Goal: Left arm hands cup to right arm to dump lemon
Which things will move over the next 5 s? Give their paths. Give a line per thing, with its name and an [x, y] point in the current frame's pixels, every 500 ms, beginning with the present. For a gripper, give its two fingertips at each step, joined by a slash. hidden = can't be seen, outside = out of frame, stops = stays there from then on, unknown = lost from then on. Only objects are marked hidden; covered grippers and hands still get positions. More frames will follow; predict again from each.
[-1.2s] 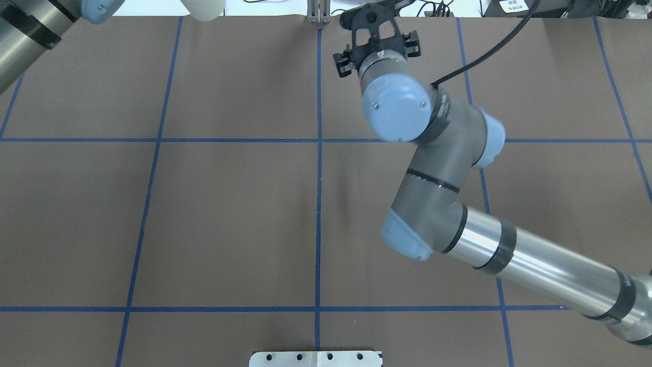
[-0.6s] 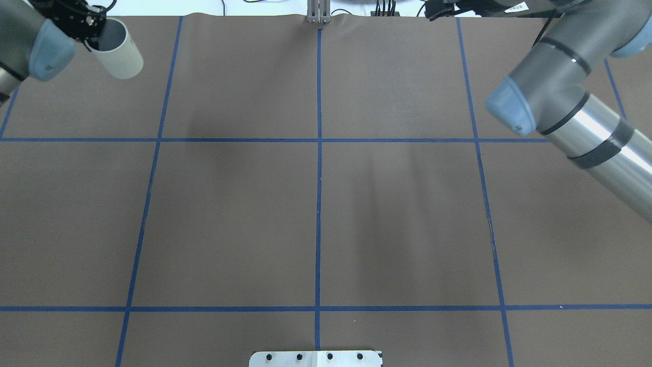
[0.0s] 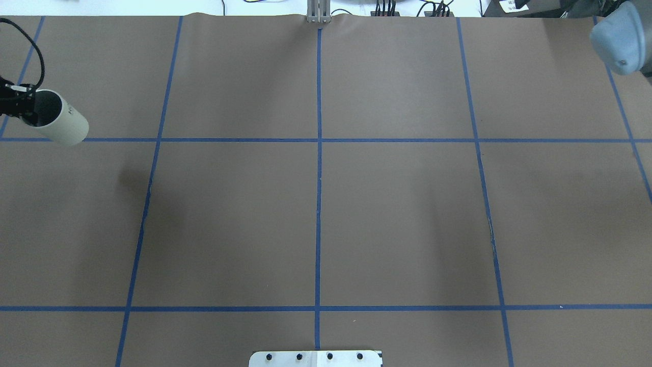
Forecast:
white mug: [55, 117] [56, 168] [58, 180] [59, 187] [61, 195] stops
robot's left gripper: [36, 120]/[38, 120] [36, 172]/[38, 172] [41, 194]/[43, 193] [30, 198]/[51, 194] outside/[42, 174] outside/[8, 125] outside outside outside outside outside
robot's right gripper: [518, 7]/[560, 7] [562, 32]/[606, 30] [570, 40]/[613, 38] [569, 42]/[612, 40] [578, 47]/[621, 42] [644, 60]/outside outside outside outside outside outside

